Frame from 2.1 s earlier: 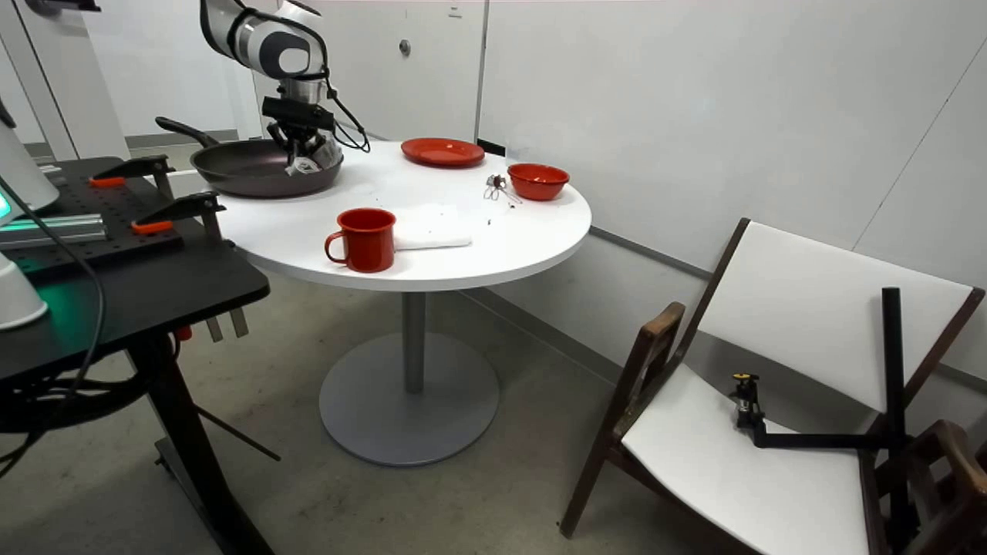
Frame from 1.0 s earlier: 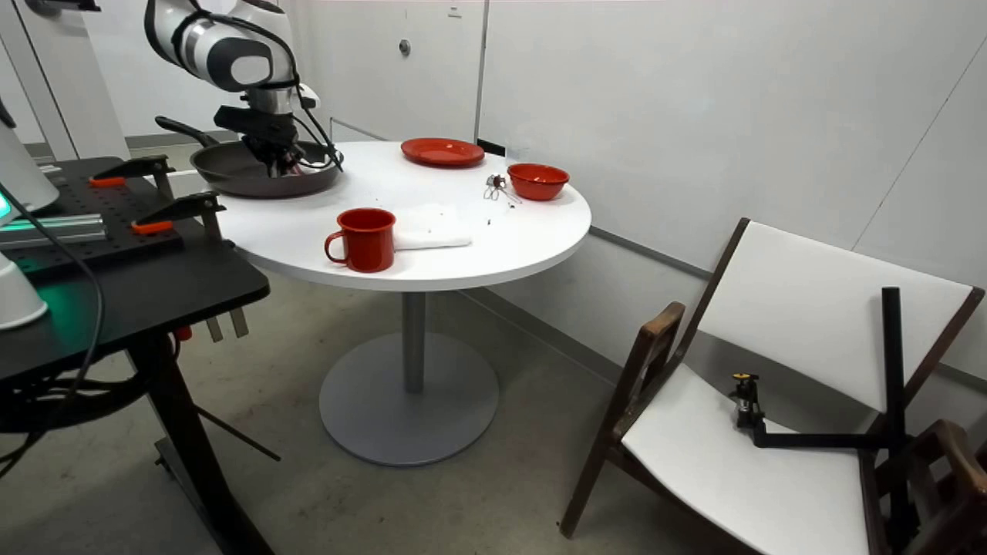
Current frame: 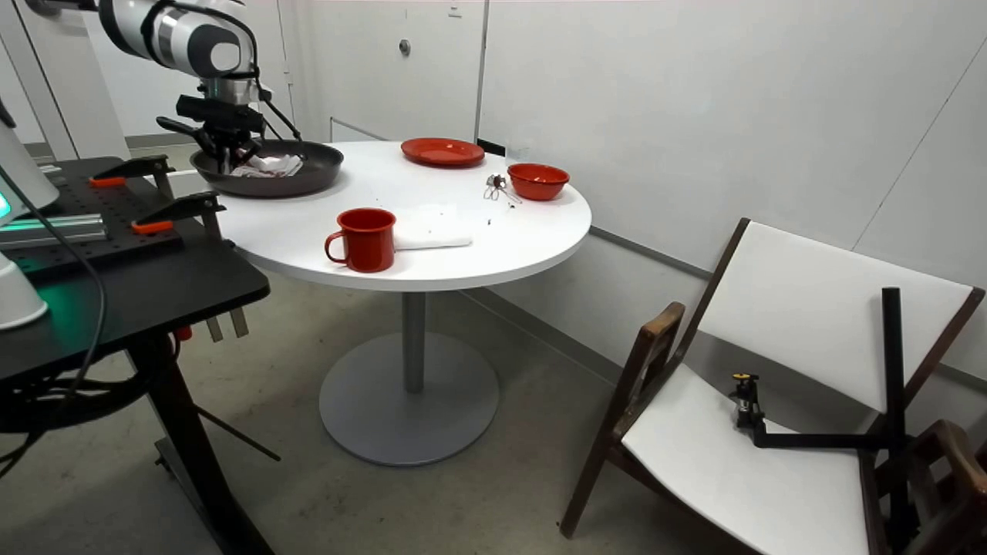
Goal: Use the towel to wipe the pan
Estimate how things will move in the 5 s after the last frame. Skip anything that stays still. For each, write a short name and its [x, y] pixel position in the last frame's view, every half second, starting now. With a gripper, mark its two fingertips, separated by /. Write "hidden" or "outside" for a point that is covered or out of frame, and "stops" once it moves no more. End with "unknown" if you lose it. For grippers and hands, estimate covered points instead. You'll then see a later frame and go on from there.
white towel with red stripes: [264, 165] [273, 161] [286, 157] [296, 152] [289, 147] [283, 142] [288, 140] [310, 142] [330, 141] [345, 141] [358, 141]
gripper: [232, 177]/[227, 176] [241, 165]/[236, 164] [267, 155]/[262, 154] [280, 143]/[275, 143] [276, 128]/[271, 127] [262, 125]/[256, 124] [265, 122]/[260, 121] [292, 124]/[287, 122] [313, 124]/[309, 122] [330, 120]/[326, 118] [340, 117]/[336, 114]

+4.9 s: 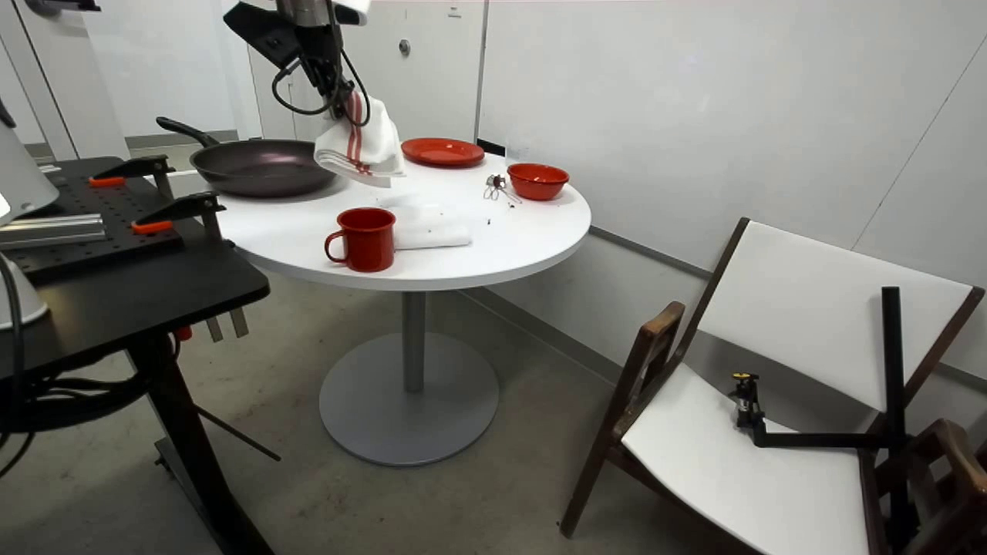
white towel with red stripes: [358, 142] [360, 133] [358, 126] [358, 125] [381, 133] [409, 144] [419, 157] [428, 167] [435, 177] [427, 182] [416, 186]
gripper: [339, 118]/[335, 115] [345, 106]/[341, 102] [346, 96]/[342, 92] [346, 96]/[343, 92] [368, 102]/[365, 99] [398, 113]/[396, 111] [410, 126]/[409, 124] [418, 134]/[418, 133] [429, 147]/[429, 147] [423, 165]/[422, 165] [407, 168]/[406, 167]

